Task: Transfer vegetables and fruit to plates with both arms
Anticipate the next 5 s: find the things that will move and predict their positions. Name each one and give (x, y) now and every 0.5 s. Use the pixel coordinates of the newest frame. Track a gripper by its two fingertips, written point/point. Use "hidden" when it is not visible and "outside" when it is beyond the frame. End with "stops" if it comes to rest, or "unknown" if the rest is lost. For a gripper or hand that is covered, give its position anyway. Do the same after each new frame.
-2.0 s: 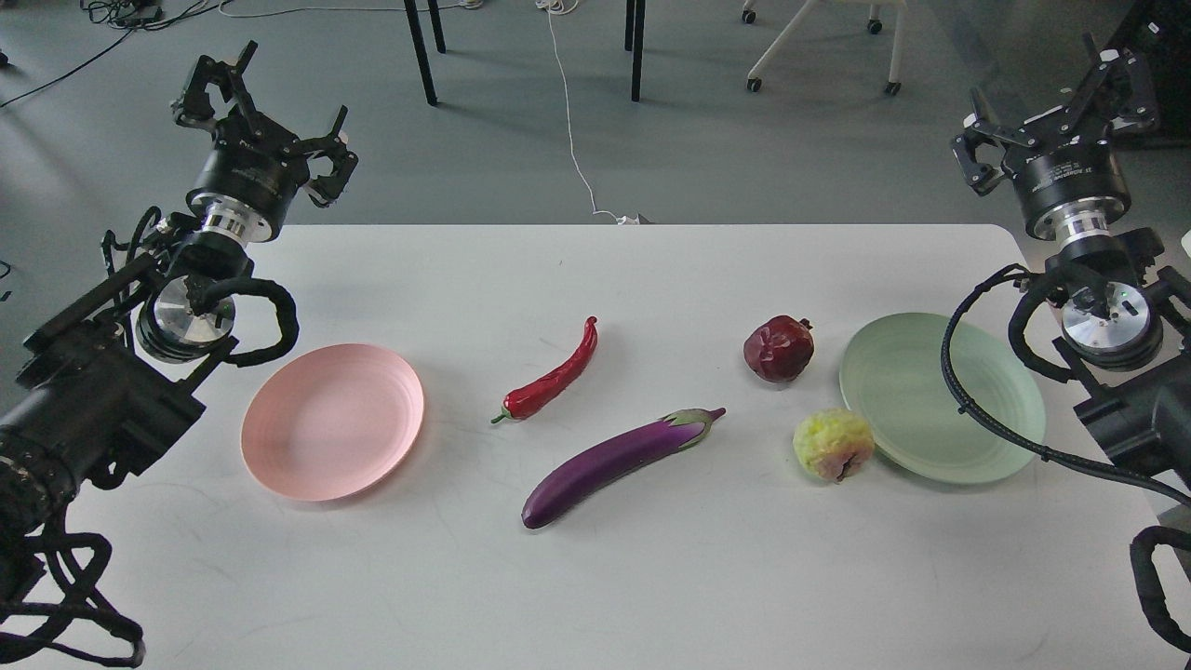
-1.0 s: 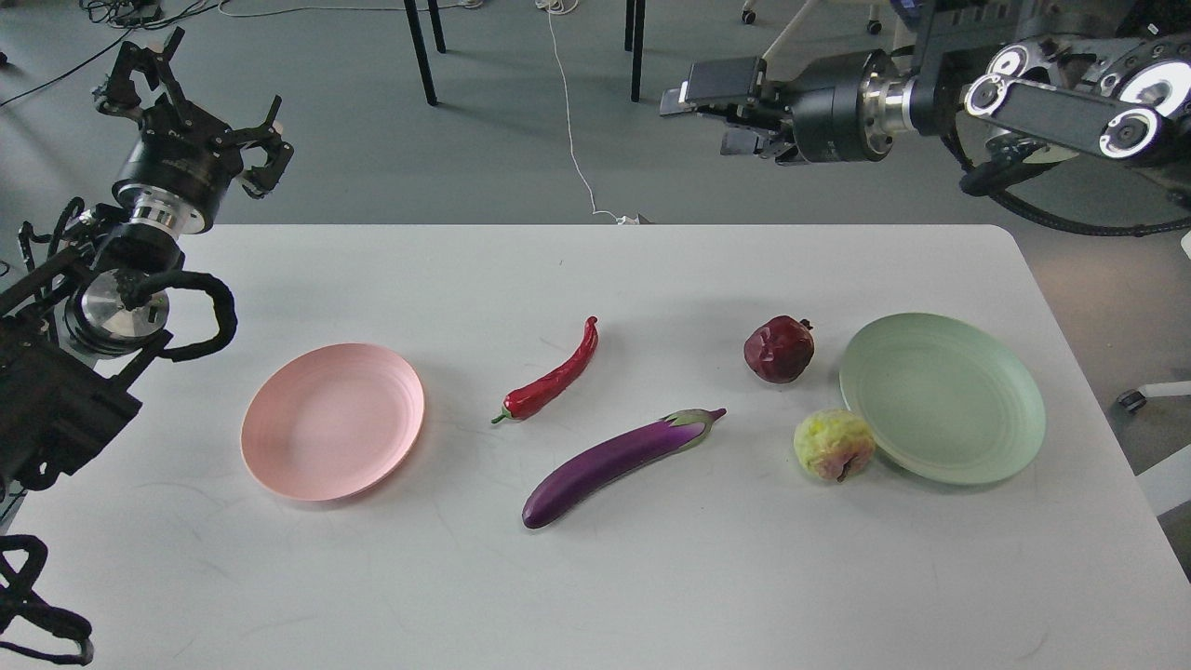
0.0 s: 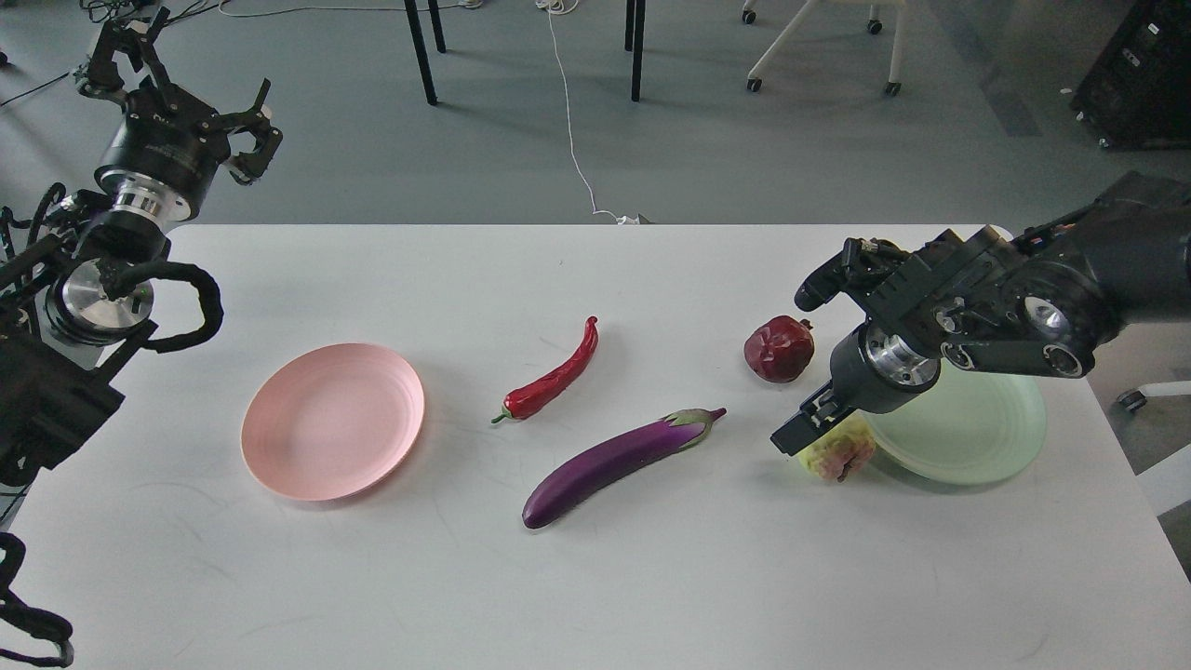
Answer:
yellow-green fruit: (834, 445) (837, 456) (834, 413) (946, 421) (929, 421) stops
dark red pomegranate: (778, 348) (778, 348) (778, 348) (778, 348) (778, 348) (769, 355) (801, 326) (867, 323) (880, 340) (892, 356) (897, 363)
robot's left gripper: (159, 12)/(255, 74) (151, 12)/(248, 74) (121, 6)/(221, 70) (121, 8)/(220, 73) (123, 10)/(221, 74) (124, 14)/(222, 79) (116, 12)/(215, 77) (102, 7)/(202, 73) (134, 3)/(229, 75) (471, 149)/(457, 201) (653, 461)/(619, 400)
robot's right gripper: (778, 448)/(826, 410) (793, 466)/(823, 438) (798, 403)/(823, 380) (898, 413)/(953, 376) (797, 342)/(852, 302) (743, 373)/(789, 334) (765, 330)/(795, 304) (893, 352)/(937, 327) (857, 283)/(920, 255) (812, 88)/(852, 128) (950, 83)/(907, 158)

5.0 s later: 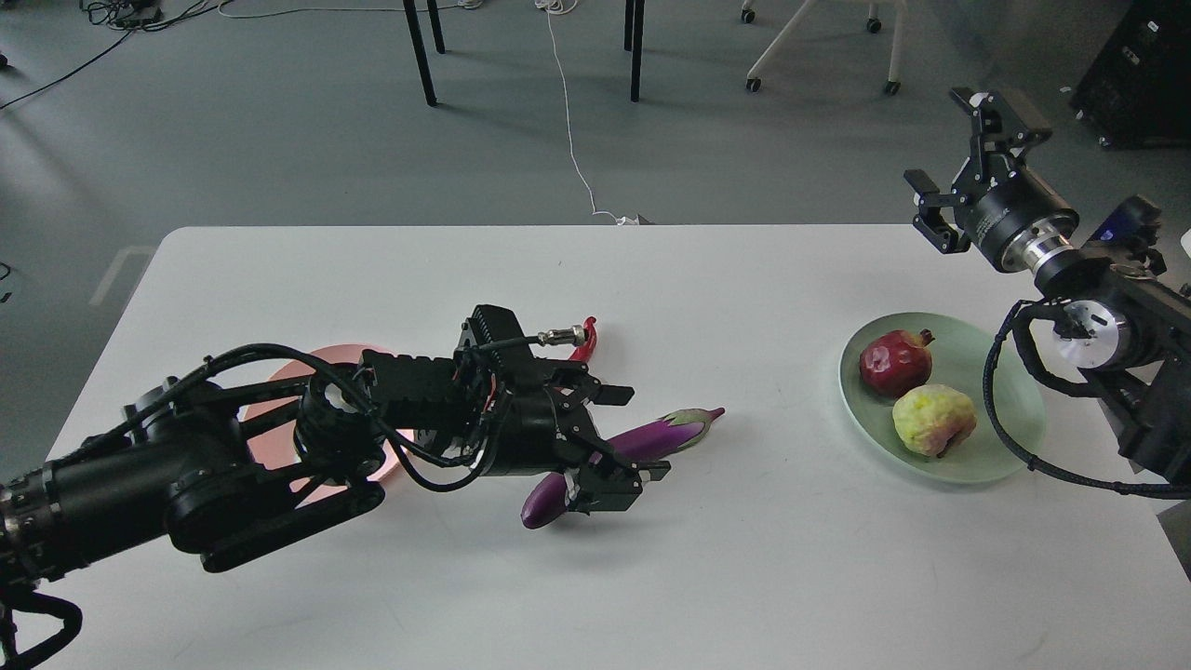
purple eggplant: (618, 462) (618, 461) (609, 450) (437, 383) (370, 409) (332, 409) (315, 408) hidden (326, 411) stops
red chili pepper: (553, 378) (553, 378) (553, 378) (553, 378) (553, 378) (553, 378) (553, 378) (553, 378) (559, 381) (547, 377) (434, 346)
robot's left gripper: (662, 466)/(629, 405) (624, 478)/(604, 440) (599, 449)/(593, 439) (420, 401)/(412, 393) (357, 419)/(348, 412) (341, 437)/(303, 413) (444, 336)/(406, 306) (566, 388)/(539, 352) (554, 398)/(551, 393) (543, 383)/(541, 382) (422, 341)/(420, 339)
robot's right gripper: (956, 91)/(909, 165) (1024, 119)/(956, 186) (1036, 110)/(962, 177) (1043, 96)/(966, 164) (1041, 95)/(964, 162) (1033, 98)/(956, 165) (1036, 94)/(959, 162) (1036, 95)/(959, 162) (1067, 71)/(980, 138) stops

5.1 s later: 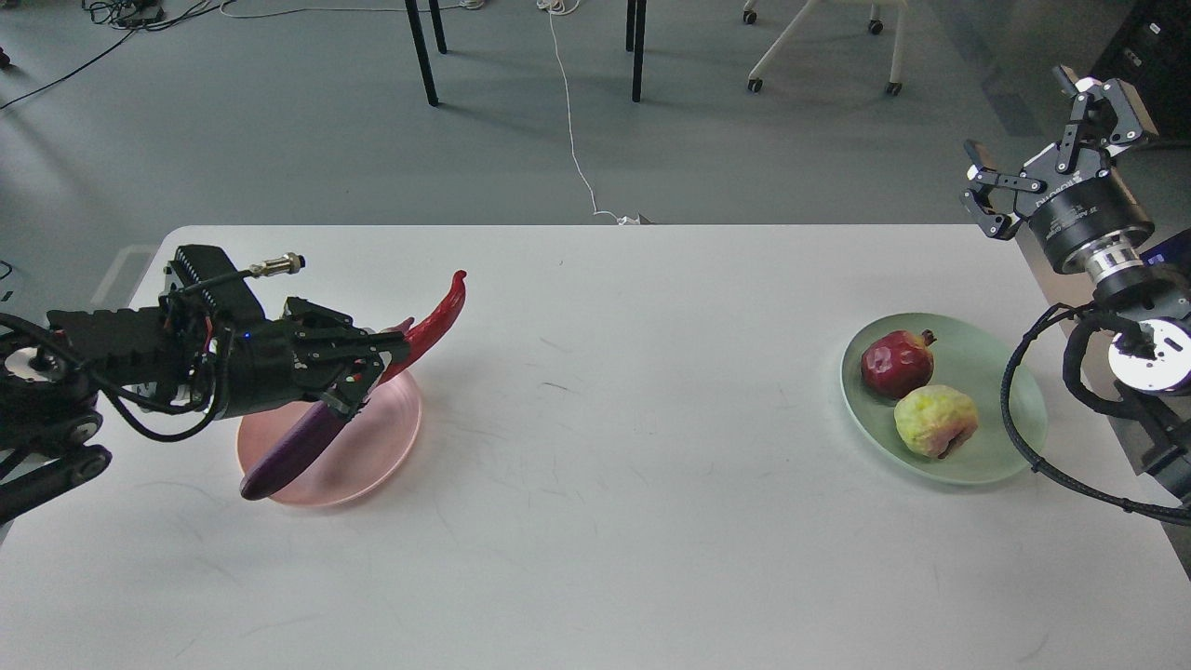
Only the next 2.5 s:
red chili pepper: (413, 341) (330, 378) (285, 380) (287, 393) (293, 399) (298, 404)
robot's left gripper: (392, 360)/(390, 357) (311, 389)/(309, 386) (270, 393)/(265, 389) (294, 421)/(246, 384) (255, 174)/(226, 216) (209, 75)/(269, 148)
robot's right gripper: (1059, 67)/(973, 134) (1059, 55)/(972, 124) (1065, 49)/(977, 119) (1064, 48)/(976, 118) outside/(1019, 63) (1097, 7)/(993, 69)

